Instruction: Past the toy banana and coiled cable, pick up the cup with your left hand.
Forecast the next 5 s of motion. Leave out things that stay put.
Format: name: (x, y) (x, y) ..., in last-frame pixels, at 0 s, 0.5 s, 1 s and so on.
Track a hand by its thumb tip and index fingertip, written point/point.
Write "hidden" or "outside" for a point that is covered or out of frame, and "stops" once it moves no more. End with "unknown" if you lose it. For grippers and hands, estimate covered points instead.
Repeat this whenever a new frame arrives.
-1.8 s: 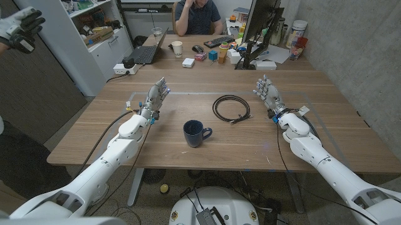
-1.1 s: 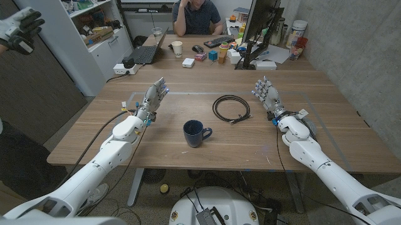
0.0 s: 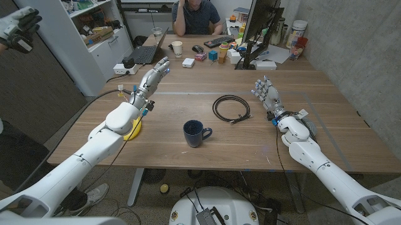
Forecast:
left robot hand: (169, 70)/(167, 57) (179, 54)/(174, 44) (192, 51)/(190, 36) (208, 56)/(208, 34) (221, 64)/(227, 39) (228, 73)/(238, 47) (228, 81)/(240, 55) (223, 90)/(239, 64) (217, 100)/(236, 75) (212, 108)/(232, 83) (208, 113)/(229, 90)

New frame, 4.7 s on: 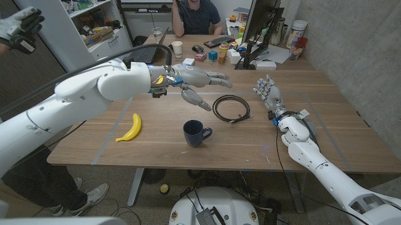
left robot hand: (211, 110)/(231, 86) (207, 115)/(227, 93) (204, 120)/(224, 99) (200, 124)/(220, 105) (196, 128)/(216, 110) (194, 131)/(214, 114) (193, 134)/(213, 118) (193, 136)/(213, 121) (192, 140)/(211, 125) (190, 142)/(210, 128) (188, 144)/(209, 131)
gloved human hand: (31, 7)/(41, 11) (31, 6)/(40, 10) (30, 5)/(40, 9) (30, 5)/(39, 9) (30, 6)/(39, 10) (30, 7)/(40, 10) (25, 8)/(41, 12) (10, 10)/(42, 13) (1, 9)/(44, 14) (2, 6)/(46, 14) (3, 5)/(48, 14)

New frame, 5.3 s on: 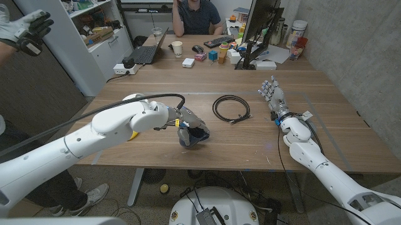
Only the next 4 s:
dark blue mug: (193, 135) (192, 131) (192, 128) (192, 122) (191, 115) (190, 108) (190, 102) (188, 100) (187, 98)
left robot hand: (187, 145)/(209, 133) (186, 142)/(207, 130) (185, 139)/(208, 126) (183, 134)/(208, 119) (182, 128)/(207, 112) (179, 122)/(207, 102) (177, 117)/(207, 94) (175, 115)/(207, 91) (174, 113)/(206, 88)
gloved human hand: (3, 4)/(49, 14) (4, 3)/(49, 12) (4, 2)/(50, 11) (4, 2)/(50, 11) (3, 2)/(49, 10) (2, 3)/(47, 9) (1, 5)/(45, 8) (0, 4)/(44, 7) (0, 5)/(42, 6)

